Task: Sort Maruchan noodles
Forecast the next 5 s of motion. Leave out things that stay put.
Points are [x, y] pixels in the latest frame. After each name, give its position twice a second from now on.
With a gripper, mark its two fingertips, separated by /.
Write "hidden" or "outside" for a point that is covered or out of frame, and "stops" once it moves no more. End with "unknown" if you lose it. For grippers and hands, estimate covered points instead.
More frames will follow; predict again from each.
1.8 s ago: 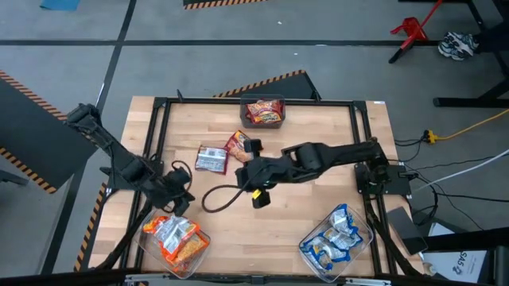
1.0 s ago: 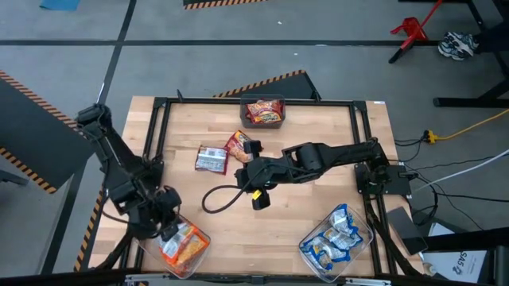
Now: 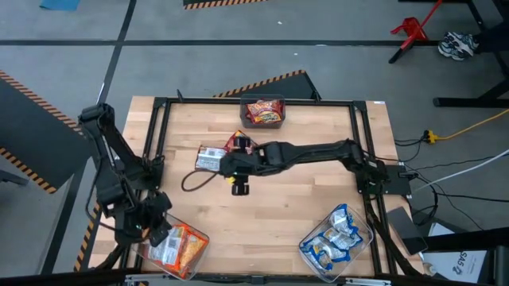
red and yellow noodle packet: [242, 148] [242, 148] [242, 148] [243, 143] [249, 132] [257, 107] [256, 110] stops
robot's left gripper: [171, 228]/[171, 228] [176, 212]/[176, 213] [175, 206]/[176, 210] [174, 205]/[175, 208] [174, 201]/[175, 205] [173, 200]/[175, 204] stops
robot's right gripper: [229, 170]/[229, 160] [244, 158]/[249, 143] [243, 161]/[249, 147] [247, 156]/[248, 154] [247, 149]/[247, 148] [254, 111]/[254, 111] [253, 115]/[253, 115] [248, 113]/[255, 111] [245, 102]/[252, 99] [251, 105]/[258, 103] [233, 103]/[239, 99]

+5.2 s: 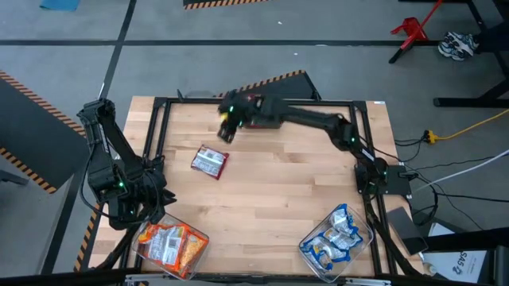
red noodle packet with white label: [210, 161] [210, 161] [211, 161] [222, 136] [233, 112] [256, 96] [278, 92] [281, 94] [277, 100] [274, 104] [274, 105]
robot's right gripper: [223, 122]/[227, 115] [210, 155]/[218, 140] [216, 163]/[223, 152] [220, 159]/[220, 159] [223, 135]/[223, 134] [264, 97]/[264, 97] [289, 90]/[289, 90] [272, 98]/[272, 98] [274, 107]/[275, 107] [268, 102]/[276, 101] [275, 109]/[283, 107]

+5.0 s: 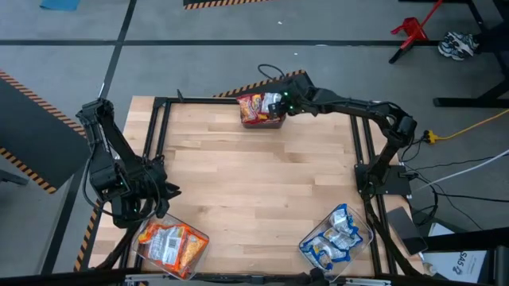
robot's left gripper: [180, 189]/[181, 192] [180, 188]/[182, 191] [181, 187]/[182, 190] [181, 178]/[183, 181] [175, 148]/[175, 152] [147, 143]/[142, 147] [146, 143]/[141, 147] [149, 131]/[145, 134] [161, 139]/[158, 143] [178, 168]/[177, 171] [180, 188]/[178, 191]
robot's right gripper: [275, 109]/[283, 107] [273, 97]/[282, 95] [267, 112]/[275, 110] [274, 93]/[281, 90] [312, 111]/[314, 103] [327, 129]/[323, 123] [351, 119]/[345, 115] [339, 129]/[336, 122] [356, 134]/[353, 126] [327, 152]/[326, 144] [321, 150]/[322, 144]

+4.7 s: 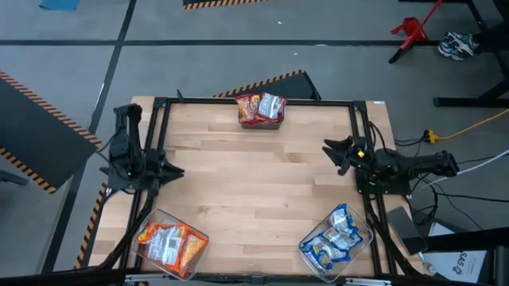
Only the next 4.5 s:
robot's left gripper: [184, 172]/[183, 175] [163, 198]/[158, 201] [176, 207]/[172, 210] [193, 190]/[190, 194] [195, 185]/[193, 189] stops

